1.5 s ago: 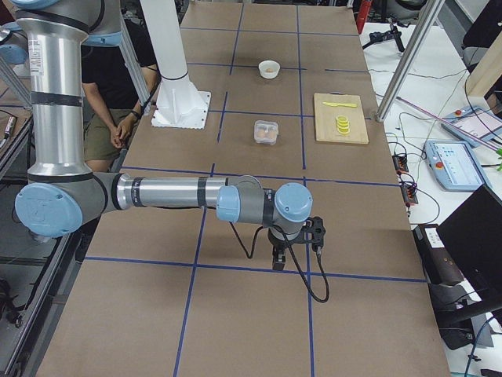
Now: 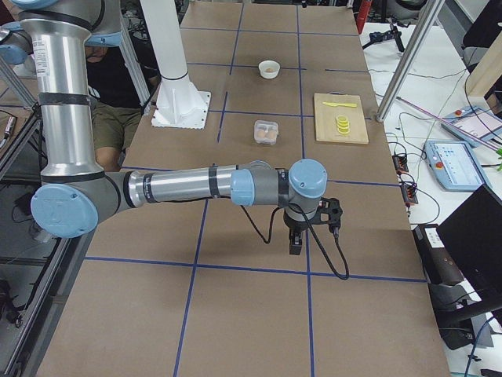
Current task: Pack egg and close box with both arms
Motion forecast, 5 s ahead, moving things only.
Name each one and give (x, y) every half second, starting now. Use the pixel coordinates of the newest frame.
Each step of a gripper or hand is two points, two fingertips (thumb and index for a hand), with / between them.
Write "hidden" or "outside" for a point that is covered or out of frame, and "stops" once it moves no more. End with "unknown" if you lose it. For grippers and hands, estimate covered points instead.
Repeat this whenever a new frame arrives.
hand on the left: outside outside (95, 85)/(93, 99) outside outside (123, 124)/(123, 131) (124, 128)/(124, 135) stops
robot's left gripper: (310, 3)/(304, 9) (289, 21)/(287, 27) (272, 45)/(273, 52) (270, 56)/(271, 63) (272, 61)/(273, 68) (271, 64)/(272, 71) (269, 66)/(270, 73) (268, 69)/(268, 76) stops

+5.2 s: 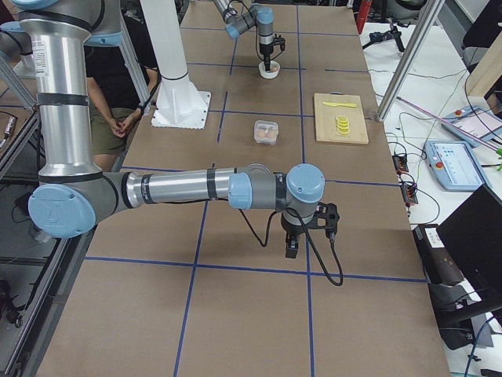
brown egg: (269, 71) (270, 71) (270, 71) (271, 72) (272, 72) (274, 72) (277, 72) stops
white bowl: (269, 69) (270, 70) (270, 70) (271, 71) (272, 71) (274, 71) (276, 71) (277, 71) stops
robot's left gripper: (267, 71)/(267, 77) (268, 72)/(268, 79) (269, 73)/(269, 79) (271, 73)/(271, 79) (272, 74)/(272, 75) (273, 71)/(274, 76) (277, 69)/(279, 76) (281, 69)/(283, 76) (283, 71)/(284, 78) (285, 69)/(286, 75) (282, 62)/(283, 67)

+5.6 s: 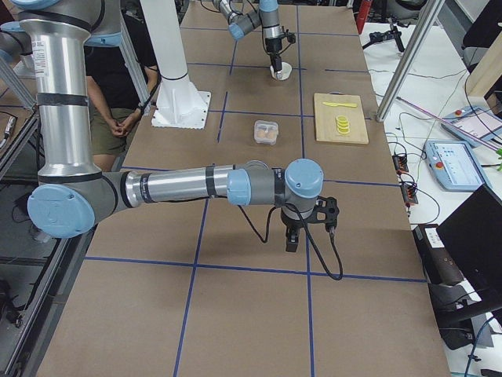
brown egg: (278, 75) (275, 90) (271, 105) (267, 120) hidden hidden hidden (271, 126) stops
robot's left gripper: (277, 76)/(280, 79) (262, 109)/(265, 111) (264, 123)/(266, 124) (264, 121)/(267, 124) (273, 109)/(275, 111) (286, 78)/(287, 82) (305, 44)/(305, 50) (315, 23)/(313, 31) (319, 8)/(316, 17) (314, 5)/(310, 14) outside/(305, 1)
robot's right gripper: (292, 219)/(290, 247) (292, 218)/(290, 245) (290, 220)/(288, 247) (291, 219)/(289, 246) (297, 207)/(295, 233) (293, 178)/(289, 200) (269, 160)/(267, 168) (260, 139)/(260, 139) (264, 114)/(264, 114) (273, 103)/(272, 109) (289, 120)/(288, 137)

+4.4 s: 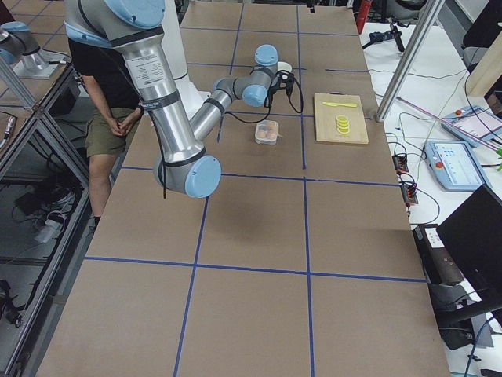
robot's left gripper: (316, 6)/(312, 15) outside/(306, 5) outside outside outside outside stops
robot's right gripper: (269, 105)/(269, 106) (288, 110)/(286, 125) (286, 170)/(290, 192) (272, 216)/(274, 242) (264, 225)/(264, 253) (262, 229)/(262, 257) (262, 234)/(260, 262) (260, 245)/(256, 274) (264, 253)/(260, 282) stops

